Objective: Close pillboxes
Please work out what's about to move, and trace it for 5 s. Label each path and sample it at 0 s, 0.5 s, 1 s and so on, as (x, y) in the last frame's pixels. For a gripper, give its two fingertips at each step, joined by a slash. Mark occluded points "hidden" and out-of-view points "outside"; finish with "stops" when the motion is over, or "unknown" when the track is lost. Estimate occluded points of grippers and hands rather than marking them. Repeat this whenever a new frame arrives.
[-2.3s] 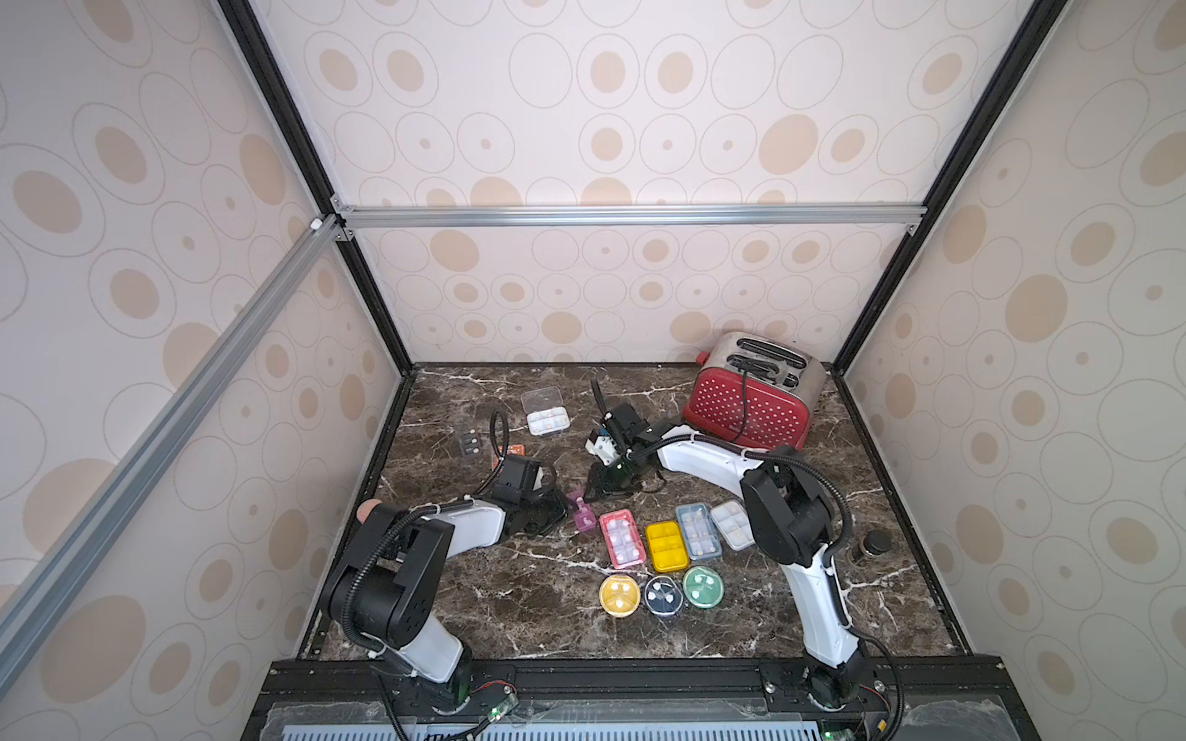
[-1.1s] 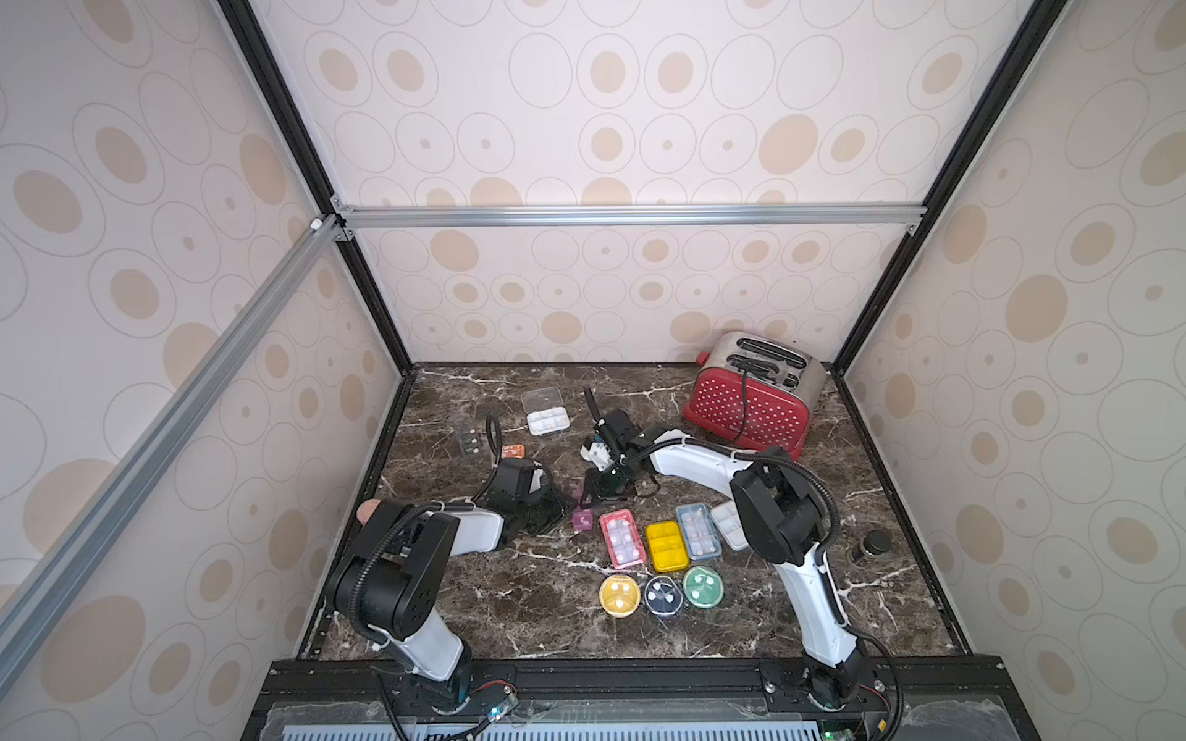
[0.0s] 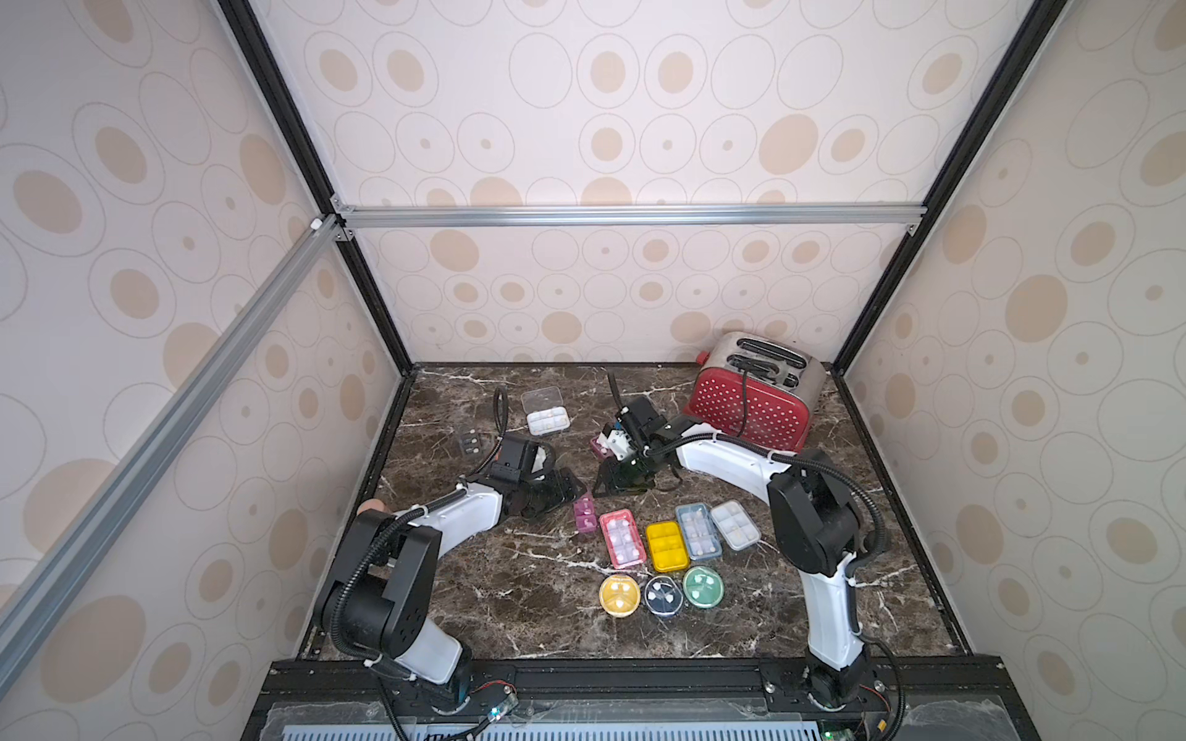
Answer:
robot's right gripper: (593, 496)/(609, 495) (586, 509)/(600, 508) (585, 510)/(597, 509) (584, 510)/(596, 510) (589, 506)/(604, 505) (610, 489)/(634, 490) (600, 487)/(619, 489) (591, 492)/(604, 493) (588, 496)/(597, 497) (588, 497)/(596, 498) (583, 504)/(611, 500)

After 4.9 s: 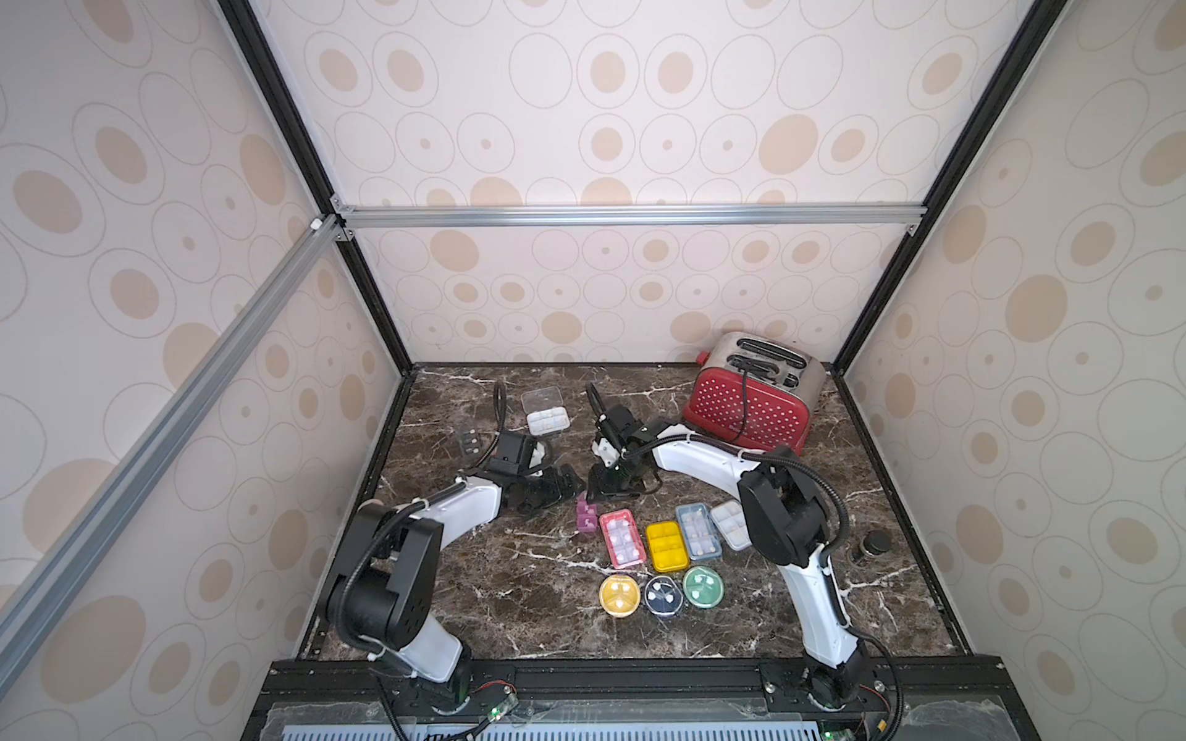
magenta rectangular pillbox: (586, 513) (586, 513) (586, 513) (586, 513) (586, 513) (587, 512) (595, 500) (657, 500) (720, 550) (750, 582) (746, 580)
robot's left gripper: (549, 503)/(583, 486) (496, 487)/(539, 469) (477, 491)/(520, 471) (477, 491)/(521, 473) (477, 491)/(521, 473) (476, 491)/(520, 473) (476, 491)/(520, 473) (473, 490)/(518, 473) (496, 491)/(542, 480) stops
robot's right gripper: (588, 502)/(608, 501) (560, 507)/(600, 494) (570, 511)/(597, 503) (574, 512)/(596, 505) (572, 514)/(600, 505) (573, 515)/(596, 507) (572, 507)/(590, 500) (647, 500)/(666, 494) (754, 560)/(776, 564) (740, 574)/(758, 586) (733, 568)/(758, 589)

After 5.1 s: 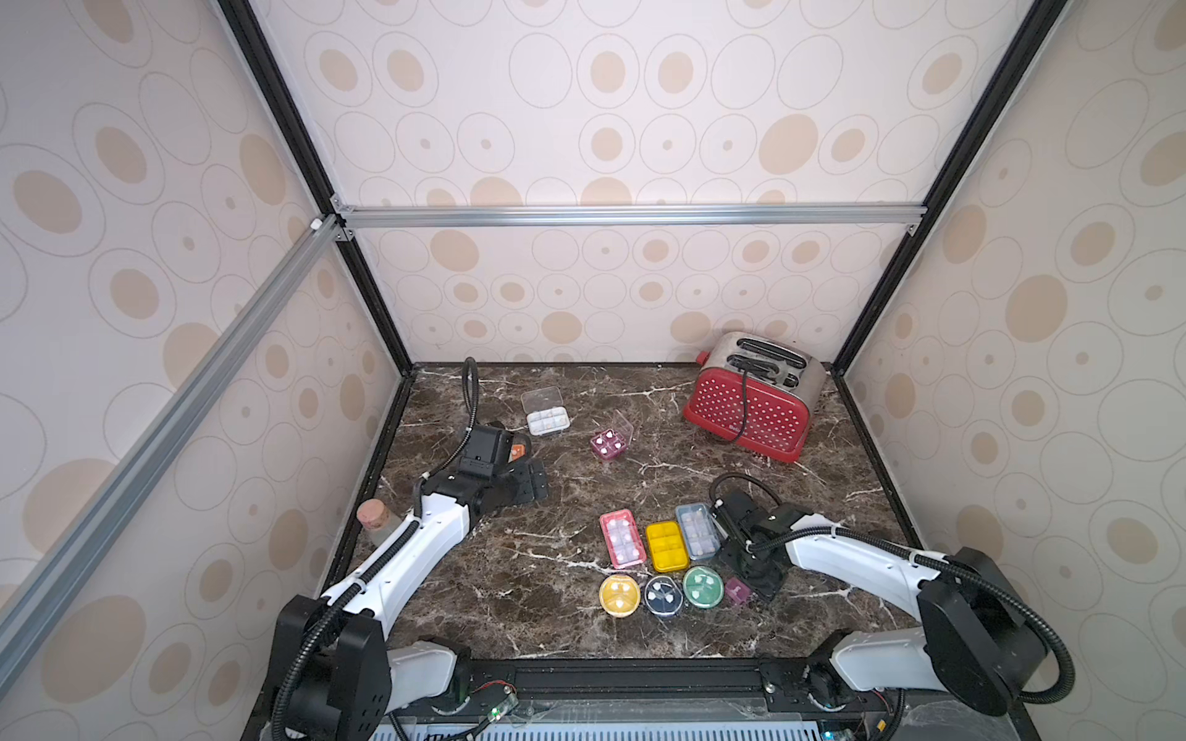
small maroon pillbox with clear lid: (610, 441) (610, 441) (610, 441) (610, 441) (610, 441) (610, 445) (601, 467) (595, 484) stops
robot's left gripper: (502, 489)/(546, 479) (531, 485)/(567, 478) (563, 446)/(585, 441) (581, 428)/(602, 425) (592, 429)/(607, 428) (595, 438)/(606, 437) (587, 462)/(597, 462) (571, 465)/(595, 467) (570, 505)/(591, 502) (579, 503)/(597, 499) (582, 502)/(597, 498)
robot's right gripper: (728, 563)/(760, 588) (702, 512)/(744, 528) (646, 465)/(668, 466) (655, 470)/(677, 472) (658, 480)/(682, 483) (657, 478)/(682, 483) (653, 486)/(677, 491) (617, 467)/(632, 468) (603, 451)/(613, 450) stops

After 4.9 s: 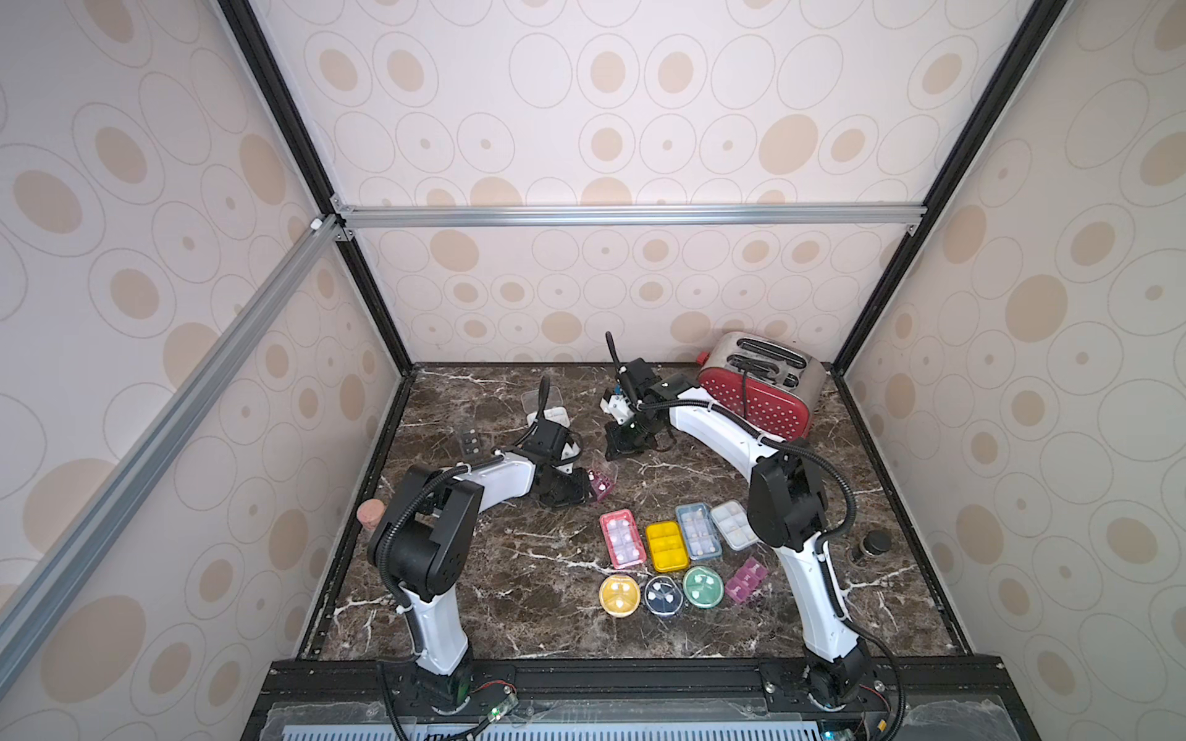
robot's left gripper: (581, 502)/(597, 499) (582, 502)/(596, 499) (582, 502)/(596, 498) (573, 495)/(594, 491) (559, 484)/(587, 477) (561, 489)/(583, 484) (563, 491)/(582, 487) (569, 490)/(582, 487) (545, 490)/(574, 483) (520, 492)/(550, 484) (516, 493)/(546, 485)
robot's right gripper: (606, 458)/(610, 458) (602, 460)/(604, 460) (588, 472)/(590, 471) (586, 476)/(595, 474) (589, 477)/(598, 476) (589, 480)/(605, 477) (589, 485)/(608, 481) (590, 486)/(607, 482) (582, 483)/(613, 471) (573, 496)/(605, 473) (583, 501)/(607, 481)

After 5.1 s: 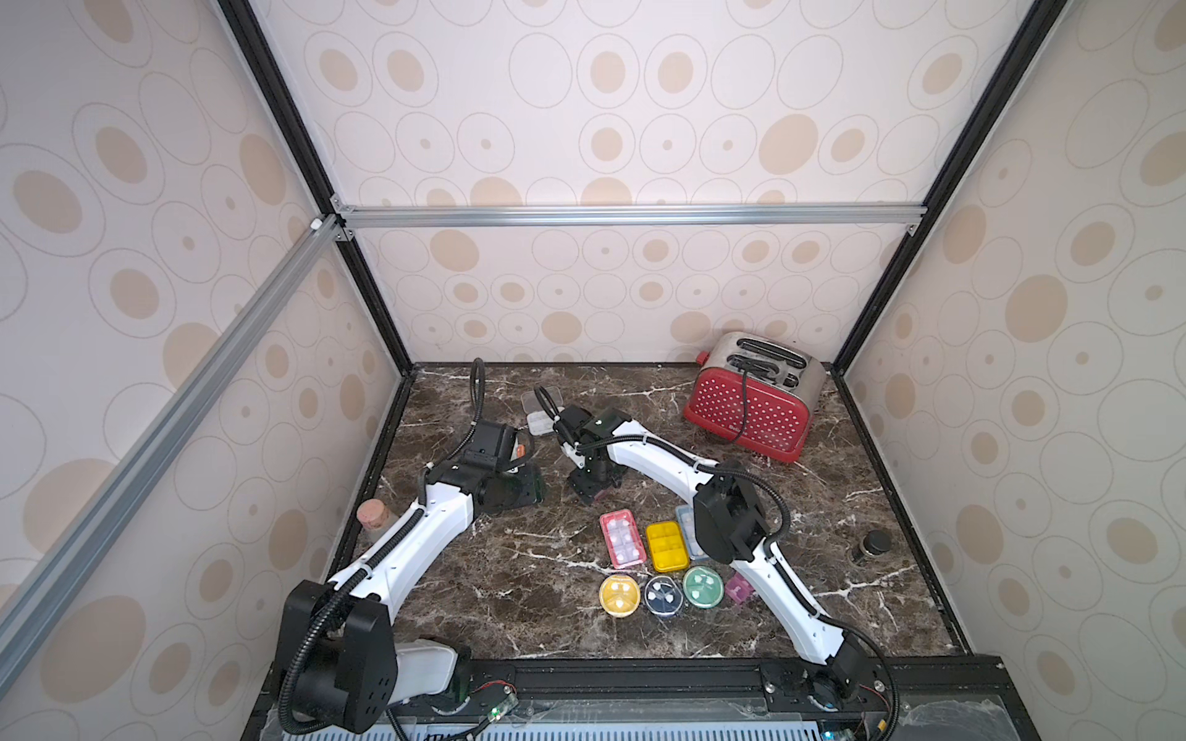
white pillbox with clear lid: (545, 413) (545, 413) (545, 413) hidden (545, 413) (545, 413) (546, 415) (551, 427) (580, 463) (587, 472) (587, 472)
robot's left gripper: (513, 495)/(544, 488) (512, 502)/(544, 497) (521, 474)/(553, 470) (535, 432)/(564, 430) (549, 412)/(566, 412) (530, 410)/(552, 407) (538, 415)/(555, 412) (545, 425)/(559, 423) (577, 463)/(592, 462) (572, 453)/(602, 451) (552, 515)/(577, 512)
robot's right gripper: (585, 498)/(608, 479) (641, 485)/(669, 476) (697, 486)/(727, 483) (696, 487)/(736, 485) (705, 476)/(736, 477) (699, 488)/(723, 489) (698, 489)/(721, 489) (696, 491)/(719, 491) (679, 487)/(702, 487) (646, 463)/(668, 462) (603, 440)/(621, 438)

